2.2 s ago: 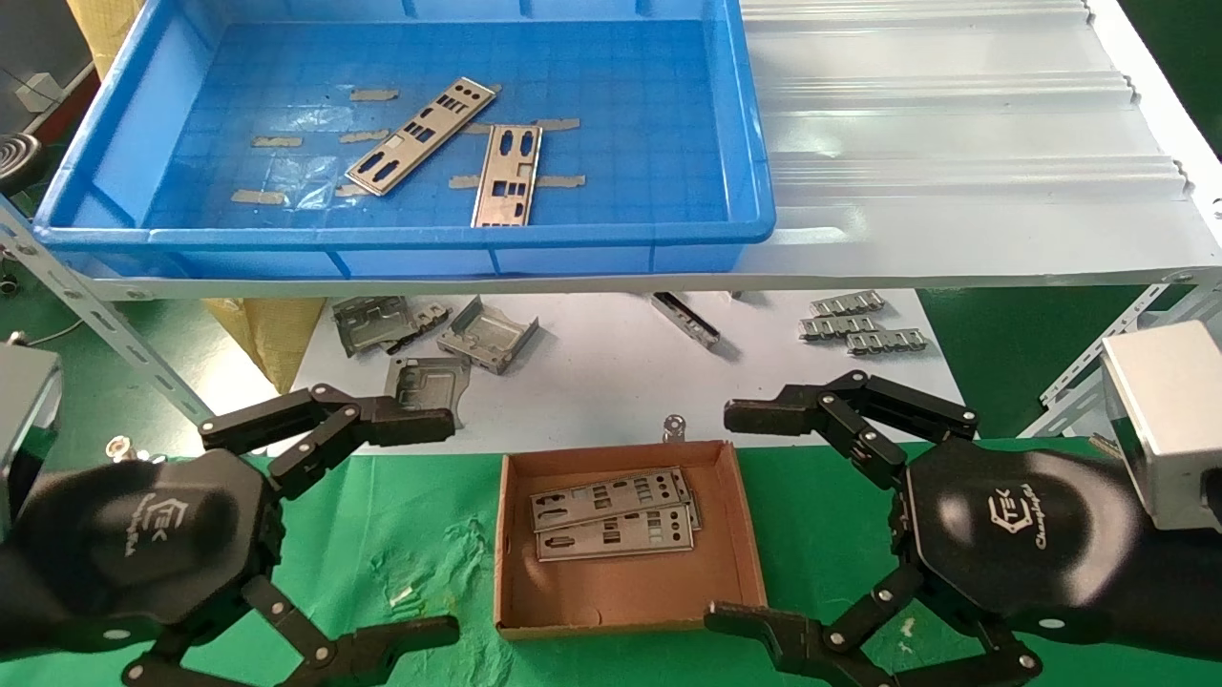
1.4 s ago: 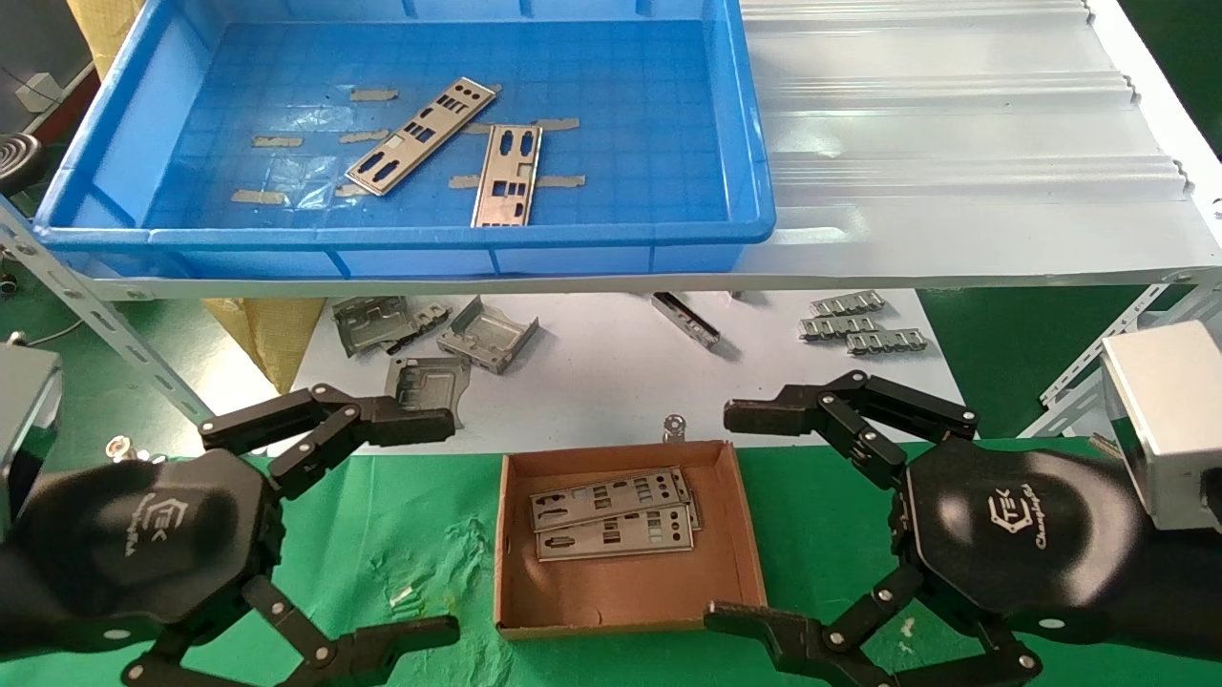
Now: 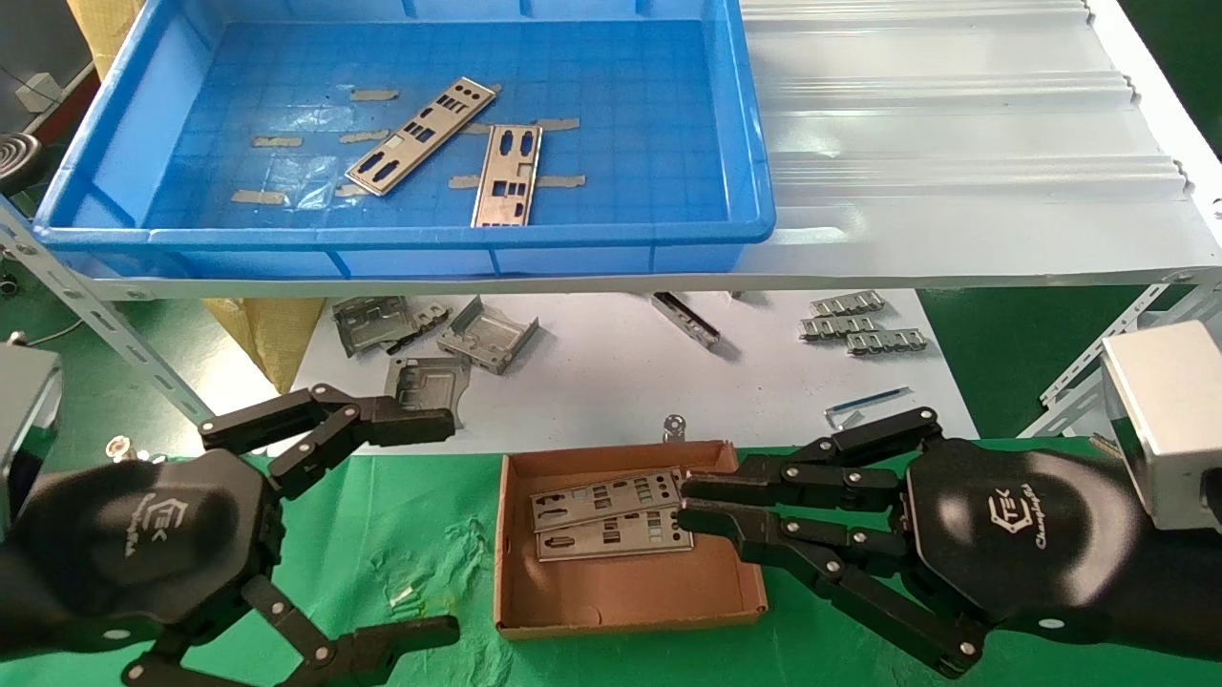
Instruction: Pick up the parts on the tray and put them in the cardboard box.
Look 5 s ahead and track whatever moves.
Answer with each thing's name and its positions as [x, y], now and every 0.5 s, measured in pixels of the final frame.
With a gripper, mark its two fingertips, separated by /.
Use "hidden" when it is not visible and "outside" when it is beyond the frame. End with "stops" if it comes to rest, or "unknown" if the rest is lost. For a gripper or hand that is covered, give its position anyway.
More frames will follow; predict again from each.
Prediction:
perforated metal plate: [422, 135] [422, 135] [422, 135] [423, 135] [422, 135] [422, 135] [422, 135] [422, 135] [424, 137] [427, 129] [441, 90]
robot's left gripper: [432, 601]/[431, 434] [432, 601]/[431, 434] [432, 598]/[432, 432] [479, 388]/[455, 269] [495, 157]/[448, 90] [482, 137]/[429, 83] [463, 114]/[402, 72] [470, 113]/[410, 74] [471, 120]/[423, 85] [460, 109]/[434, 90] [475, 45]/[453, 26]
robot's right gripper: [682, 528]/[685, 485] [682, 511]/[682, 500] [682, 511]/[682, 501] [682, 511]/[682, 501] [682, 517]/[683, 494] [685, 549]/[691, 467] [702, 598]/[711, 433] [715, 621]/[724, 420] stops

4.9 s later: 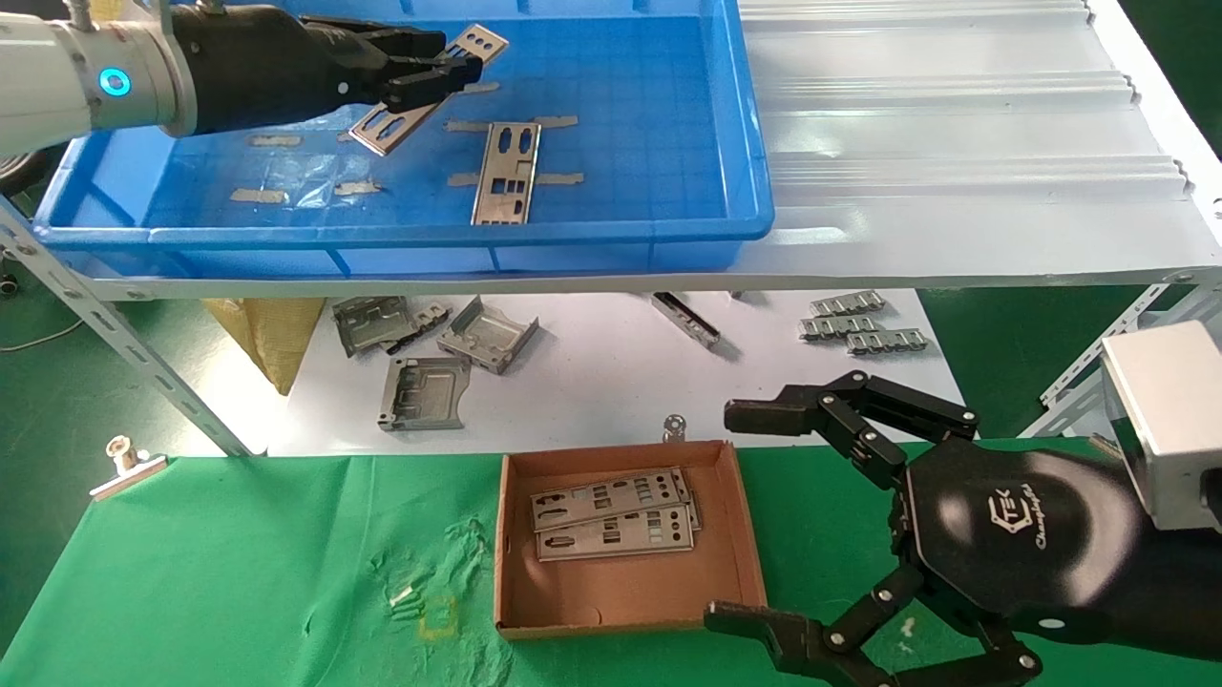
perforated metal plate: [430, 90] [489, 121] [559, 269] [594, 493] [616, 511] [614, 513] [618, 529] [623, 545] stops
robot's left gripper: [468, 56]/[445, 38] [536, 84]/[519, 58] [584, 263]/[578, 224] [630, 485]/[627, 450] [647, 510]/[644, 480] [652, 507]/[648, 471] [666, 511]/[651, 444] [657, 510]/[635, 424] [613, 486]/[588, 393] [553, 477]/[530, 375] [488, 508]/[473, 384]

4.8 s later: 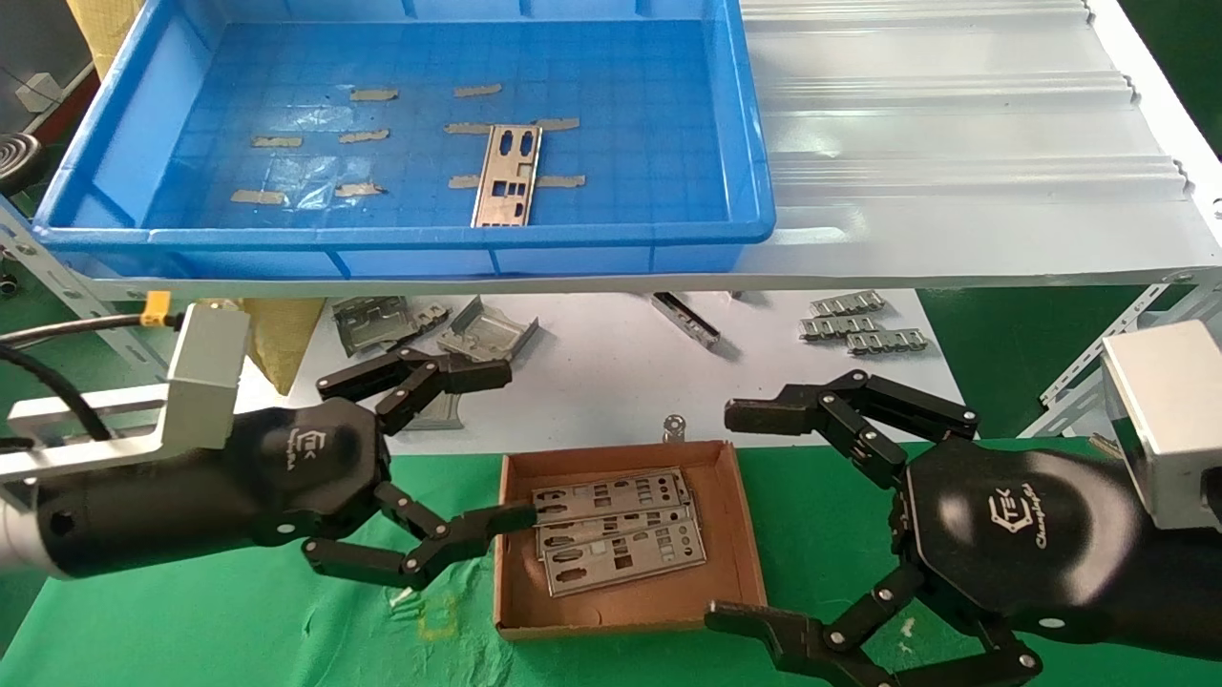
robot's left gripper: [514, 489]/[495, 376] [452, 559]/[445, 410] [425, 620]/[428, 445] [429, 607]/[430, 437] stops

